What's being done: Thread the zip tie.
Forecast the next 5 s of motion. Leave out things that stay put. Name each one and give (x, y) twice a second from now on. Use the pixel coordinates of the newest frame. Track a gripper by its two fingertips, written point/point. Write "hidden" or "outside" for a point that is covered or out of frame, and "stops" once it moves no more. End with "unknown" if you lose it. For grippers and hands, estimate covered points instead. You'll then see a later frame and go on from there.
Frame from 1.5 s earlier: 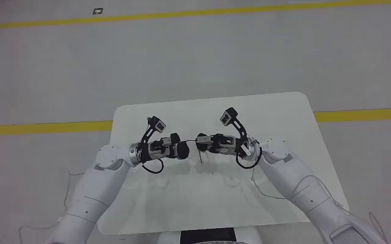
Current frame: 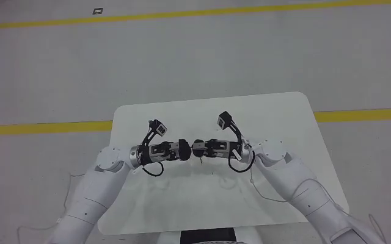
black zip tie: (185, 147) (184, 148) (183, 148) (181, 148) (180, 149) (178, 149) (175, 150) (157, 142) (144, 135) stops
robot's left gripper: (189, 148)/(184, 141) (189, 147)/(186, 143) (188, 146)/(187, 144) (188, 145)/(187, 143) (188, 144)/(188, 144) (186, 144)/(186, 144) (183, 145)/(183, 145) (166, 133)/(166, 133) (150, 127)/(150, 126) stops
robot's right gripper: (190, 144)/(190, 144) (191, 146)/(191, 146) (190, 145)/(190, 145) (189, 146)/(189, 146) (189, 144)/(189, 145) (199, 134)/(197, 147) (200, 137)/(200, 150) (200, 137)/(200, 150) (200, 137)/(200, 150) (192, 138)/(201, 146) (183, 148)/(209, 143)

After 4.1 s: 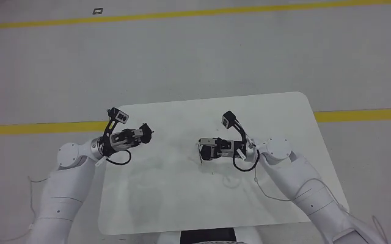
robot's right gripper: (200, 137)/(200, 150) (188, 140)/(204, 145) (183, 144)/(208, 140) (179, 150)/(206, 141) (179, 150)/(208, 141) (180, 155)/(208, 144) (177, 155)/(205, 144) (183, 152)/(208, 143) (195, 152)/(196, 152) (191, 153)/(200, 149) (196, 150)/(197, 150)

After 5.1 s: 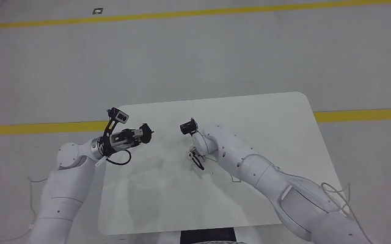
black zip tie: (142, 134) (142, 134) (142, 134) (142, 134) (142, 134) (142, 134) (142, 134) (143, 134) (151, 132) (160, 129) (165, 126)
black zip tie: (200, 154) (200, 154) (200, 154) (200, 154) (199, 154) (198, 153) (192, 146) (189, 134) (185, 118) (181, 110) (181, 104)
robot's left gripper: (150, 127)/(150, 127) (150, 127)/(150, 127) (150, 127)/(150, 127) (150, 127)/(150, 127) (150, 127)/(150, 127) (150, 127)/(150, 127) (150, 127)/(150, 127) (150, 127)/(150, 127) (159, 125)/(159, 125) (165, 120)/(165, 120) (171, 117)/(170, 117)
robot's right gripper: (196, 150)/(197, 149) (196, 149)/(197, 149) (196, 151)/(197, 151) (195, 151)/(196, 151) (194, 152)/(195, 151) (194, 150)/(194, 150) (190, 140)/(190, 140) (187, 136)/(187, 136) (184, 108)/(184, 108) (180, 107)/(180, 107) (180, 100)/(180, 100)

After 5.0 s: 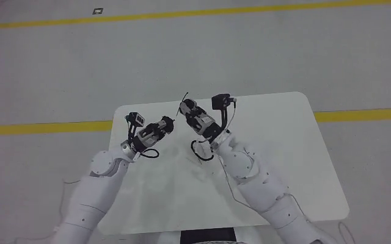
black zip tie: (181, 104) (183, 101) (180, 106) (178, 111) stops
robot's right gripper: (180, 100)/(180, 100) (182, 98)/(182, 98) (177, 103)/(178, 103) (175, 107)/(175, 106) stops

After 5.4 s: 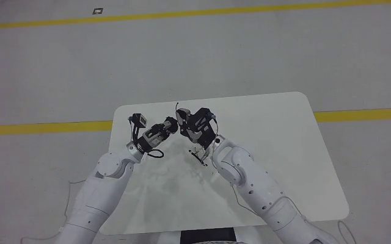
robot's right gripper: (175, 109)/(175, 109) (175, 109)/(176, 109) (174, 110)/(175, 109) (175, 108)/(176, 108) (175, 109)/(175, 108) (175, 110)/(175, 110) (177, 110)/(177, 110) (175, 112)/(175, 112) (177, 112)/(177, 112) (177, 112)/(178, 112) (177, 126)/(204, 100)

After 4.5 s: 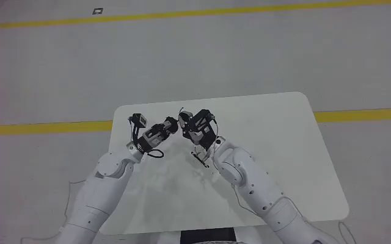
black zip tie: (169, 126) (166, 125) (164, 123) (161, 122) (159, 123) (160, 124) (161, 125) stops
black zip tie: (179, 117) (175, 114) (171, 111) (167, 108) (165, 109) (165, 110) (166, 112) (168, 113) stops
robot's left gripper: (175, 117)/(175, 117) (175, 117)/(175, 117) (171, 112)/(171, 112) (166, 112)/(166, 111) (165, 113)/(165, 113) (166, 113)/(166, 113) (169, 118)/(169, 118) stops
robot's right gripper: (177, 112)/(178, 112) (177, 126)/(204, 100) (178, 130)/(206, 99) (179, 137)/(201, 104) (180, 137)/(204, 107) (178, 136)/(201, 107) (174, 136)/(197, 105) (174, 135)/(197, 104) (171, 132)/(191, 105) (173, 121)/(178, 116) (171, 123)/(177, 115)

